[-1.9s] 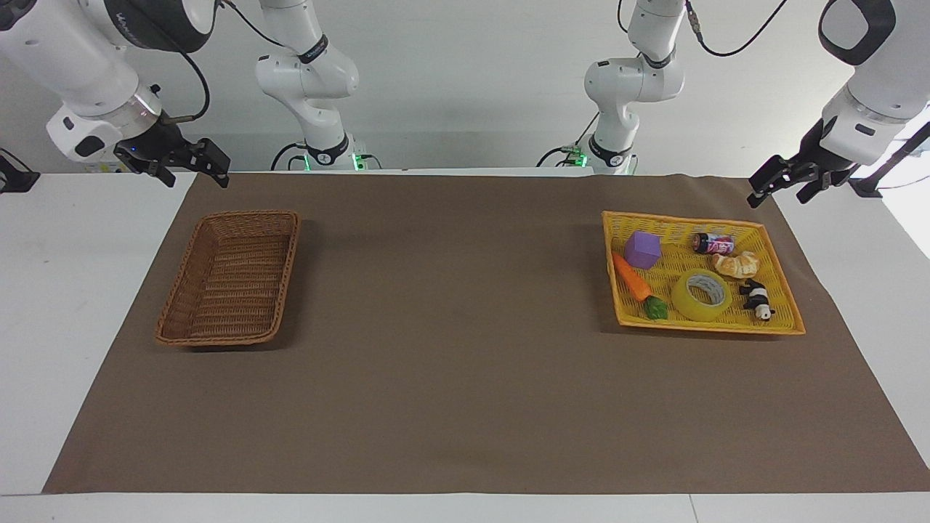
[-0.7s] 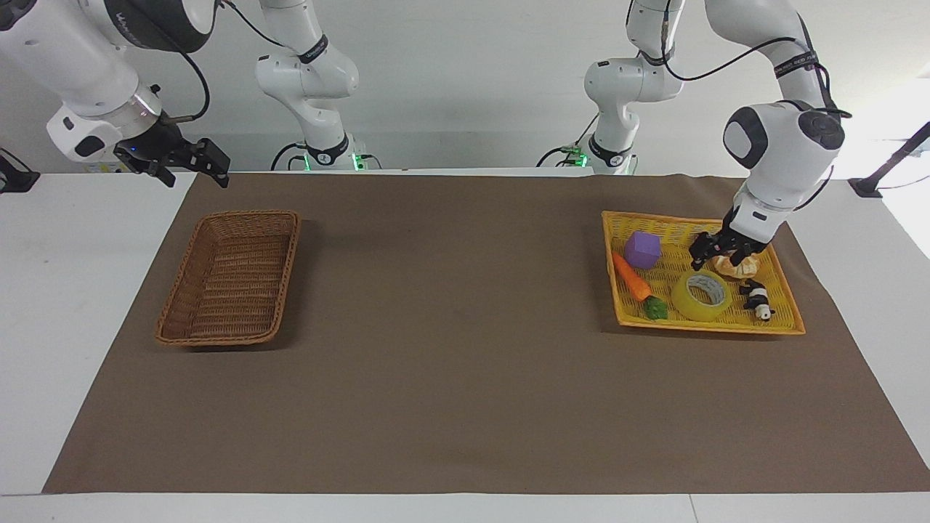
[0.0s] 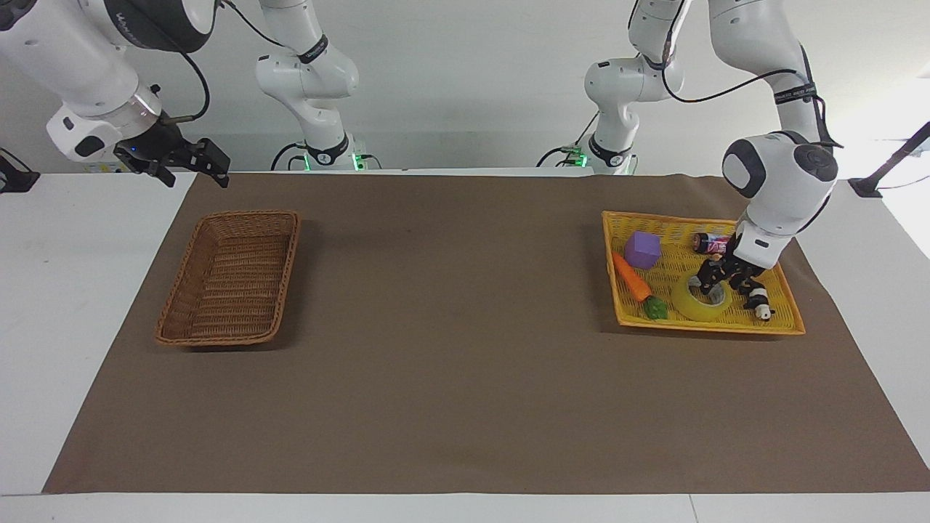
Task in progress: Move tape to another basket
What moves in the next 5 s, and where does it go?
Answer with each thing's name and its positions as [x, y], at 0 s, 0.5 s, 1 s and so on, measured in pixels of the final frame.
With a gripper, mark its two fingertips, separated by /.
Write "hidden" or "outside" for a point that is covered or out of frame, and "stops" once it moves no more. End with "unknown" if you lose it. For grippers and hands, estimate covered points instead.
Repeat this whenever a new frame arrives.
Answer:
yellow tape roll: [700, 295] [700, 295] [701, 294] [705, 289] [630, 280] [526, 272] [502, 270] stops
robot's left gripper: [706, 293]/[733, 288] [713, 300]/[738, 294] [707, 307]/[725, 303] [722, 299]/[731, 297] [636, 286]/[645, 284] [521, 279]/[529, 277] stops
robot's right gripper: [174, 183]/[224, 183] [174, 183]/[224, 183] [174, 183]/[224, 183] [174, 183]/[224, 183] [174, 183]/[224, 183] [191, 187]/[239, 183] [308, 226]/[341, 204] [424, 257]/[451, 233] [448, 261]/[474, 239] [466, 275]/[493, 256] [478, 273]/[497, 259]

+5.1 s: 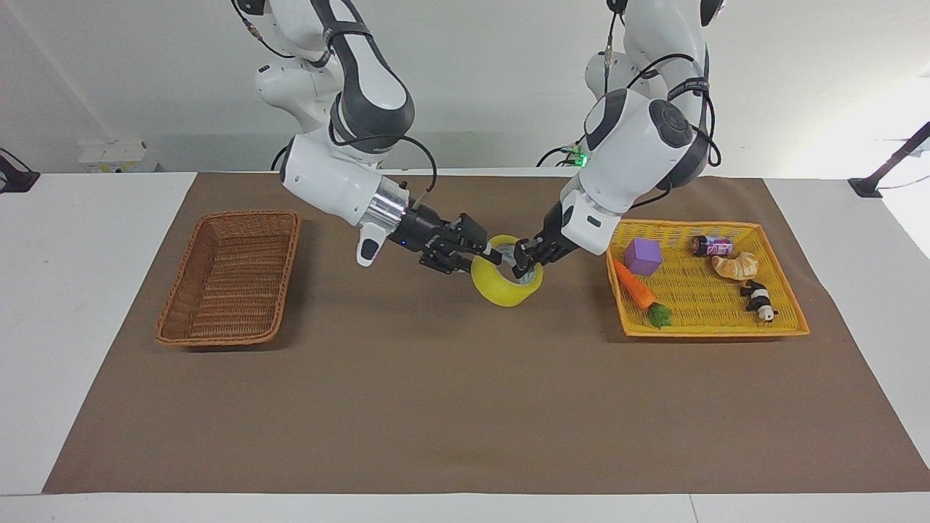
yellow tape roll: [507, 270] [507, 270] [498, 273] [377, 281] [246, 251] [248, 251] [250, 257] [244, 266] stops
robot's left gripper: [516, 275]/[525, 273] [516, 275]/[527, 272] [593, 261]/[629, 252] [749, 233]/[789, 225] [759, 225]/[799, 215] [758, 209]/[803, 198] [770, 207]/[814, 197] [748, 217]/[790, 209] [756, 213]/[804, 206] [758, 223]/[806, 211] [778, 218]/[824, 203]
robot's right gripper: [483, 272]/[499, 260] [483, 271]/[500, 260] [478, 273]/[494, 262] [360, 283]/[370, 272] [221, 251]/[228, 239] [232, 254]/[240, 242] [233, 259]/[242, 247] [207, 266]/[229, 243] [167, 248]/[208, 230] [159, 201]/[209, 198] [162, 198]/[216, 195]

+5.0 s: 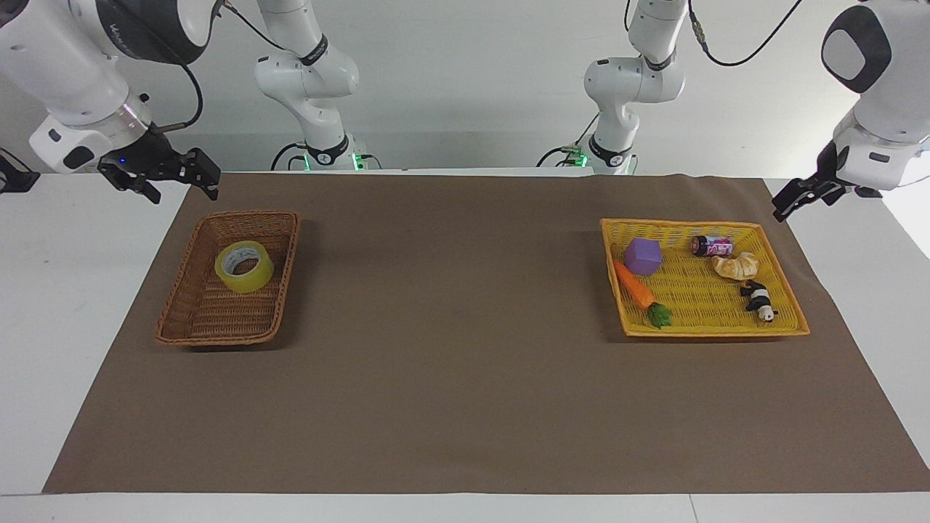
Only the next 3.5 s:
robot's left gripper: [781, 217]/[826, 202] [802, 210]/[846, 194] [791, 212]/[835, 198] [776, 208]/[818, 199] [756, 209]/[801, 202] [758, 209]/[802, 202] [753, 212]/[801, 207] [734, 209]/[787, 206]

